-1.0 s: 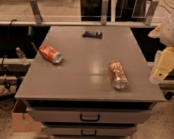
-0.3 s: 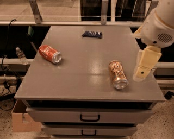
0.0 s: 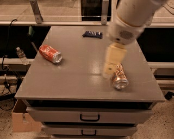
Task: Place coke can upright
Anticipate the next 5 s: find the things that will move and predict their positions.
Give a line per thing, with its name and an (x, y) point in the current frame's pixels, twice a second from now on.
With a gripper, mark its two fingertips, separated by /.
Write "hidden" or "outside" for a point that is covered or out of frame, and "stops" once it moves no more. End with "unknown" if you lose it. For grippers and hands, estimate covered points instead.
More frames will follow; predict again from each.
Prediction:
red coke can: (50, 54) (50, 54) (50, 54) (50, 54) (50, 54) (50, 54) (50, 54) (51, 54) (52, 52) (56, 48) (62, 40)
robot gripper: (107, 76)/(107, 34) (77, 69)/(82, 31) (69, 65)/(77, 28) (49, 55)/(60, 23) (32, 52)/(49, 24) (31, 56)/(55, 32) (34, 59)/(59, 38) (38, 60)/(60, 43) (46, 58)/(57, 47) (48, 50)/(60, 41) (54, 42)/(65, 33)

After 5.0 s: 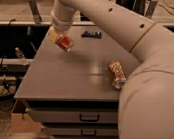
red coke can: (62, 40) (72, 34) (79, 28) (85, 23) (91, 18) (96, 20) (102, 26) (105, 32) (107, 37) (108, 40) (108, 43)
robot gripper: (54, 42)/(65, 33) (64, 36)/(72, 28) (71, 30)/(78, 22) (77, 26)/(83, 17) (83, 21)/(88, 12) (89, 23)/(93, 14) (96, 28)/(100, 19) (100, 34)/(104, 25) (103, 39)/(106, 30) (104, 42)/(107, 33) (104, 45)/(108, 36)

